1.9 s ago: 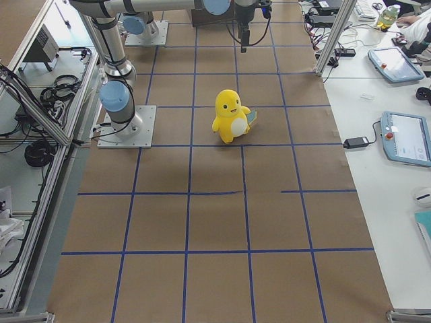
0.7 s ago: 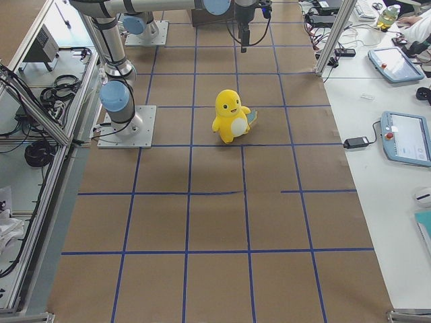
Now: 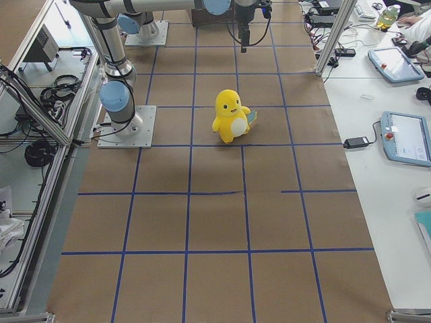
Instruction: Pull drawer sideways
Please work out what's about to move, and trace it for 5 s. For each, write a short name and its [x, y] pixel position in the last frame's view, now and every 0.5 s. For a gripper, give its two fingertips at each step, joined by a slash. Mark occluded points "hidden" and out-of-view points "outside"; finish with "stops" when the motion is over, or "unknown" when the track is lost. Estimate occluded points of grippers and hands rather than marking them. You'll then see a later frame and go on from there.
robot's left gripper: outside/[228, 12] outside/[223, 14] outside/[222, 15] outside/[221, 11] outside/[221, 10] outside/[220, 7] outside/[219, 5] outside/[219, 1] stops

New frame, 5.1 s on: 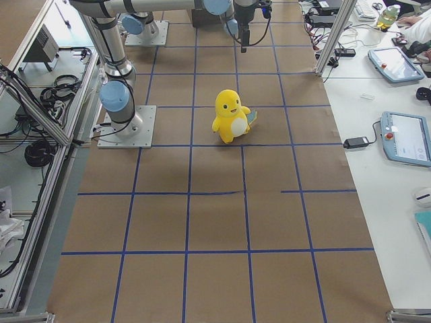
robot's left gripper: outside/[220, 2] outside/[221, 2] outside/[222, 3] [223, 0]/[222, 4] [224, 2]/[223, 5] [224, 3]/[224, 6] [225, 4]/[224, 7] [225, 4]/[224, 8] [226, 5]/[225, 8] [226, 5]/[225, 9] outside/[224, 11]

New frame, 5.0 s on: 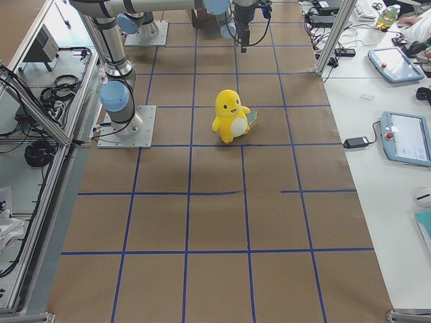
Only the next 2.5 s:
robot's left gripper: outside/[224, 12] outside/[219, 0] outside outside outside outside

